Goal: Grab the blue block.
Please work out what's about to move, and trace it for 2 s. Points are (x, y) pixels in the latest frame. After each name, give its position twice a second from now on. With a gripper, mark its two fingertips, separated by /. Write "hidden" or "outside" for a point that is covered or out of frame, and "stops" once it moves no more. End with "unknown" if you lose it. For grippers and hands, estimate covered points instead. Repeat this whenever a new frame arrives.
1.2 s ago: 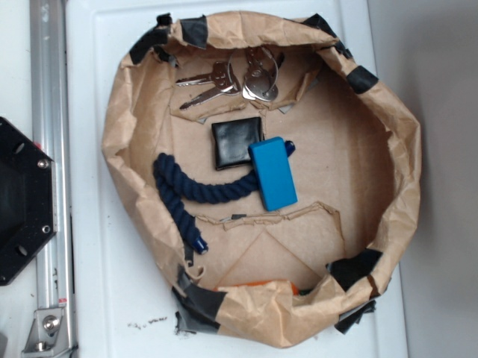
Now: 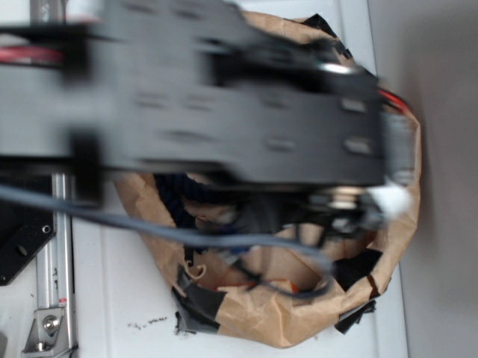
black robot gripper: (250, 160)/(325, 160) (248, 160)/(323, 160) (243, 170)/(314, 173) (252, 179)/(298, 181) (258, 151)/(300, 154)

